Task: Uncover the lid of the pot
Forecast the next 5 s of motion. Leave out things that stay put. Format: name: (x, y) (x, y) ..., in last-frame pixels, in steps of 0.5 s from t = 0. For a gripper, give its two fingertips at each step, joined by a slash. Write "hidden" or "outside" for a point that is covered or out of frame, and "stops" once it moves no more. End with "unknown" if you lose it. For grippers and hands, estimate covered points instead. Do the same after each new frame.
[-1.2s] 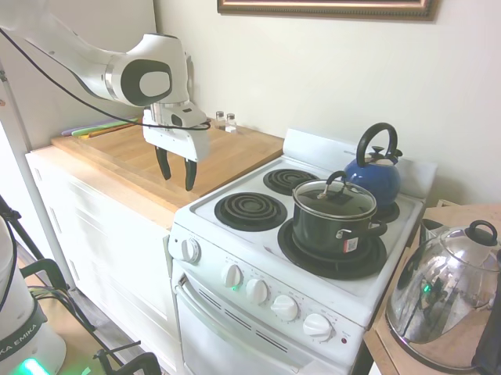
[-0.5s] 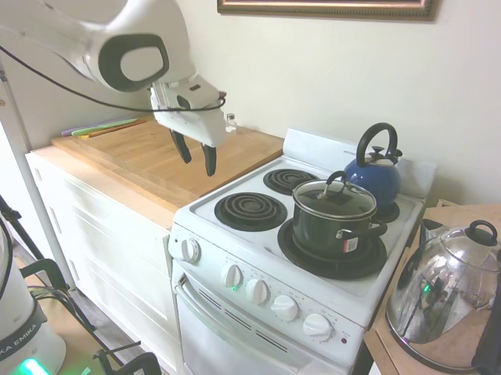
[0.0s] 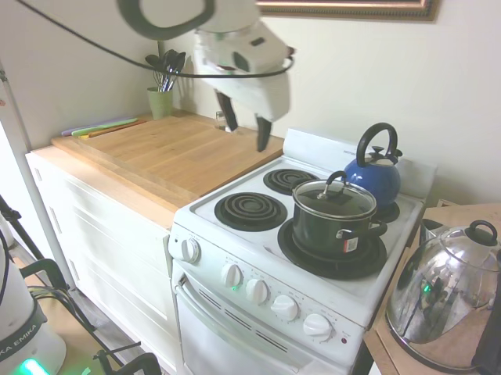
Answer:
glass pot lid with black handle: (334, 197) (334, 197) (334, 197) (334, 197) (334, 197) (336, 196) (339, 184) (285, 135) (197, 112) (198, 131) (199, 151)
gripper: (270, 148)/(243, 129) (325, 154)/(291, 137) (344, 171)/(312, 156) (344, 180)/(321, 169) (341, 177)/(330, 172) (337, 174)/(336, 174) (344, 155)/(344, 155) (278, 96)/(278, 96) (189, 93)/(189, 93) (192, 119)/(192, 119) (198, 134)/(198, 134)

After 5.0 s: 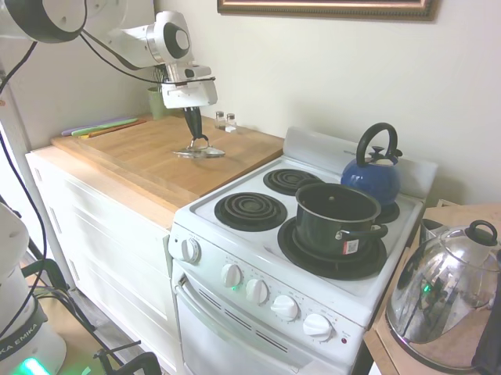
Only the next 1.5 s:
glass pot lid with black handle: (199, 151) (207, 159) stops
gripper: (198, 134)/(198, 134) (205, 143)/(205, 143) (206, 144)/(206, 144) unknown

